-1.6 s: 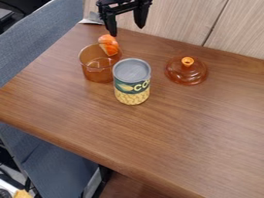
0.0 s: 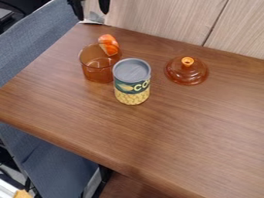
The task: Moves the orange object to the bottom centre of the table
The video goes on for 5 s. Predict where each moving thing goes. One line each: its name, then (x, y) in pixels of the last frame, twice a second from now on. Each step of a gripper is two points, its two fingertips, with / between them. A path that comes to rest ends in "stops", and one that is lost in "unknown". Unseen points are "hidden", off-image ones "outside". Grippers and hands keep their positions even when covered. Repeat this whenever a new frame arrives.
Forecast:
orange salmon sushi toy: (108, 45) (108, 45) (109, 45) (109, 45) (107, 41) (101, 23) (102, 8) (111, 28) (121, 77) (126, 121) (127, 123)
black robot gripper: (81, 20)/(105, 14) (84, 31)/(108, 25) (91, 42)/(114, 37) (98, 50)/(118, 46) (99, 48)/(115, 44) (93, 31)/(109, 25) (92, 16)/(110, 10) (99, 37)/(121, 31) (108, 85)/(134, 80) (114, 126)/(138, 124) (115, 128)/(139, 126)

